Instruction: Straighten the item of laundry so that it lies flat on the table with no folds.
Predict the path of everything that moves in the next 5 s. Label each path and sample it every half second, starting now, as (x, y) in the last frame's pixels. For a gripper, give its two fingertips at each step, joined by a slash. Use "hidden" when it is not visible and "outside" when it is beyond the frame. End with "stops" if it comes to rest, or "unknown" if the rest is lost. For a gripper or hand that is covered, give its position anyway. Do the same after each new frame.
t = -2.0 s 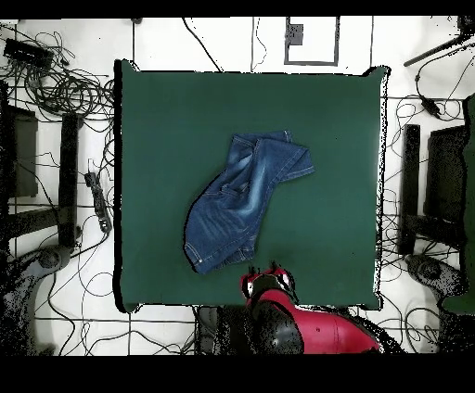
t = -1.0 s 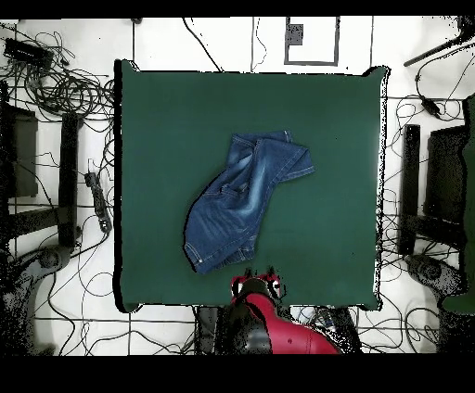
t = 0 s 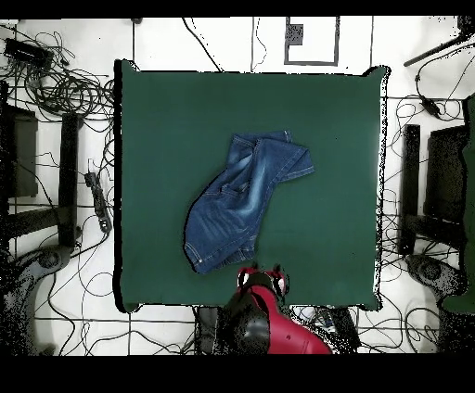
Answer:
gripper: (259, 263)/(274, 265) (249, 260)/(263, 264) (230, 262)/(244, 267) (215, 264)/(230, 268) (213, 264)/(228, 269) (214, 263)/(228, 268) (210, 262)/(223, 267) (201, 265)/(214, 270) (203, 265)/(209, 266) (205, 265)/(205, 265) (204, 267)/(204, 267)

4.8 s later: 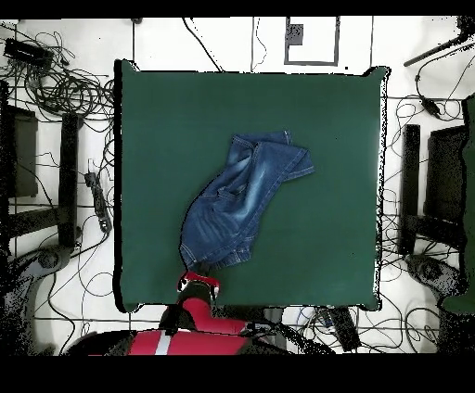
blue denim jeans: (240, 199) (242, 200) (244, 201) (247, 202) (251, 202) (253, 201) (255, 198) (262, 199) (267, 203) (270, 206) (271, 208)
gripper: (204, 266)/(204, 266) (210, 270)/(210, 270) (217, 271)/(217, 271) (221, 270)/(221, 270) (240, 274)/(240, 274) (252, 270)/(252, 270) (264, 261)/(264, 261) (283, 261)/(283, 261) (301, 270)/(301, 270) (303, 272)/(303, 272) (310, 276)/(310, 276)

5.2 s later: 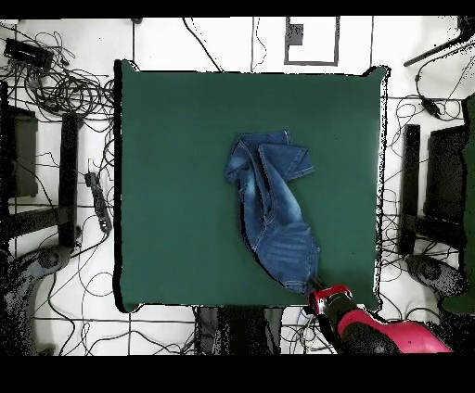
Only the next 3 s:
gripper: (311, 279)/(311, 279) (310, 280)/(310, 280) (303, 283)/(315, 277) (302, 279)/(314, 272) (294, 265)/(305, 256) (290, 249)/(302, 240) (295, 237)/(307, 229)

